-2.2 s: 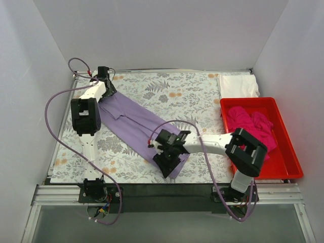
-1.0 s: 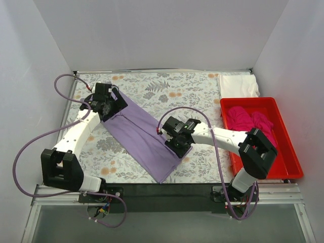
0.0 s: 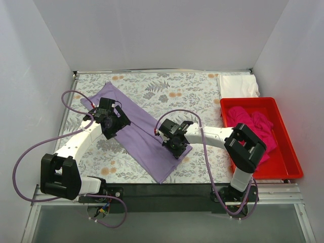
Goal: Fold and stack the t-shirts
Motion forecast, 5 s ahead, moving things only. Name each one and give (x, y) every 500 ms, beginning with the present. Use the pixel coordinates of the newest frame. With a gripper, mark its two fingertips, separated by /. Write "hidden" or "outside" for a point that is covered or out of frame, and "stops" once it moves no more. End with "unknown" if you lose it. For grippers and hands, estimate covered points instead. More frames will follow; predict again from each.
robot's left gripper: (116, 135)/(129, 124) (116, 135)/(129, 125) (116, 137)/(129, 128) (116, 139)/(130, 130) (116, 139)/(130, 130) (116, 139)/(130, 130) (116, 139)/(130, 130) (116, 140)/(130, 131) (116, 140)/(130, 131) (115, 140)/(129, 131) (110, 121)/(123, 113)
robot's right gripper: (176, 158)/(177, 157) (175, 157)/(176, 155) (178, 157)/(180, 154) (171, 157)/(173, 154) (173, 155)/(175, 151) (173, 154)/(175, 150) (176, 153)/(176, 152) (175, 152)/(176, 151) (177, 155)/(177, 154) (176, 161)/(177, 159) (187, 146)/(192, 143)

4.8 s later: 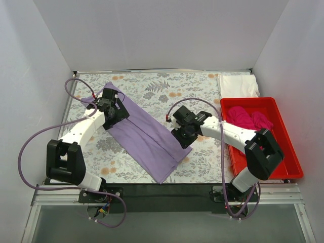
purple t-shirt: (139, 133) (139, 133) (139, 131) (145, 127) (148, 125) (148, 125) (148, 125) (148, 125) (148, 126) (149, 132) (147, 124)
robot's left gripper: (112, 126)/(125, 118) (103, 116)/(115, 108) (105, 111)/(116, 106) (117, 97)/(129, 93) (125, 97)/(139, 94) (125, 116)/(139, 109) (137, 169)/(149, 164) (139, 174)/(148, 170) (144, 173)/(147, 172) (140, 180)/(143, 179) (142, 170)/(145, 169)
robot's right gripper: (182, 148)/(187, 144) (187, 149)/(192, 146) (189, 151)/(190, 150) (188, 158)/(189, 157) (188, 157)/(195, 155) (187, 149)/(194, 147) (187, 150)/(194, 148) (188, 157)/(193, 155) (185, 160)/(188, 159) (189, 165)/(190, 165) (187, 154)/(187, 154)

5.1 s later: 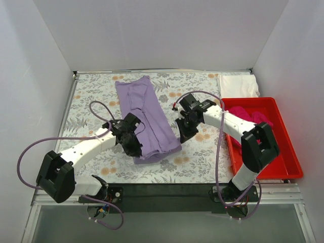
purple t-shirt: (146, 121) (144, 114) (144, 114) (144, 113) (144, 113) (144, 113) (144, 112) (144, 113) (148, 117) (152, 122) (157, 127)
robot's left gripper: (140, 157)/(142, 155) (127, 130)/(129, 128) (126, 126)/(128, 125) (124, 126)/(129, 124) (122, 122)/(134, 118) (136, 134)/(142, 133) (132, 114)/(140, 113) (128, 118)/(140, 115) (133, 144)/(142, 140) (129, 153)/(138, 148) (136, 159)/(141, 156)
robot's right gripper: (181, 142)/(182, 142) (169, 112)/(170, 112) (164, 112)/(164, 111) (164, 115)/(165, 115) (164, 118)/(168, 117) (160, 130)/(163, 129) (161, 134)/(164, 133) (162, 132)/(165, 132) (167, 143)/(169, 143) (171, 153)/(173, 153) (178, 152)/(180, 152)

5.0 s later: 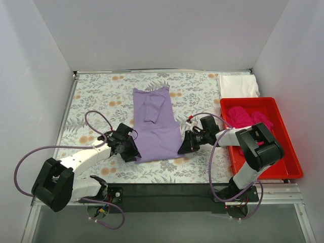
purple t-shirt: (157, 127) (157, 127) (157, 127) (157, 127) (157, 127) (156, 129) (160, 152) (159, 137) (158, 134) (156, 132) (155, 129)
robot's left gripper: (136, 159)/(141, 156) (128, 159)/(142, 150) (130, 161)/(144, 155) (132, 163)/(144, 159) (132, 164)/(143, 161) (142, 164)/(144, 163) (143, 186)/(145, 186) (138, 147)/(140, 146) (134, 127)/(136, 126) (129, 127)/(131, 126) (131, 122)/(133, 121)
robot's right gripper: (178, 152)/(180, 152) (184, 146)/(191, 145) (185, 152)/(193, 151) (180, 153)/(187, 152) (179, 155)/(186, 153) (181, 156)/(182, 156) (194, 181)/(194, 181) (183, 134)/(183, 134) (175, 116)/(176, 116) (169, 115)/(169, 115) (171, 114)/(171, 114)

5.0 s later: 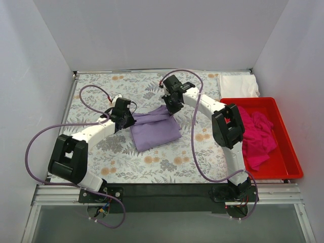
robot's left gripper: (131, 122)/(133, 121) (125, 119)/(138, 114) (135, 125)/(141, 124) (139, 112)/(144, 111) (132, 101)/(142, 98) (135, 116)/(140, 114) (137, 115)/(141, 113) (133, 107)/(141, 103) (140, 145)/(142, 144) (134, 142)/(141, 138) (120, 138)/(131, 131)
robot's right gripper: (171, 114)/(171, 114) (172, 114)/(177, 112) (163, 117)/(167, 116) (167, 108)/(171, 108) (164, 101)/(167, 101) (152, 106)/(155, 106) (163, 106)/(165, 107) (166, 107)/(168, 108) (171, 136)/(173, 137) (172, 132)/(174, 133) (142, 138)/(144, 138)

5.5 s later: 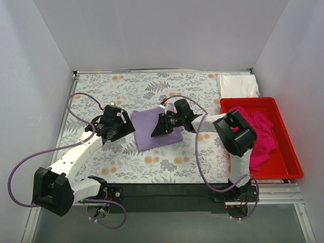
purple t-shirt: (156, 128) (156, 128) (156, 128) (155, 128) (155, 128) (155, 128) (160, 123) (185, 100) (206, 90) (218, 84) (228, 79)
robot's left gripper: (122, 136)/(135, 130) (159, 131)/(173, 135) (175, 135)/(184, 142) (176, 138)/(177, 139) (175, 134)/(177, 135) (176, 134)/(178, 135) (172, 130)/(182, 133) (134, 129)/(151, 127) (127, 141)/(145, 137) (129, 145)/(147, 140) (130, 147)/(148, 143)
robot's right gripper: (151, 135)/(153, 134) (190, 118)/(199, 118) (199, 119)/(211, 121) (194, 121)/(205, 123) (178, 123)/(186, 127) (162, 126)/(169, 129) (167, 125)/(168, 125) (195, 95)/(196, 95) (215, 86)/(217, 86) (229, 81)/(230, 80) (237, 74)/(238, 73)

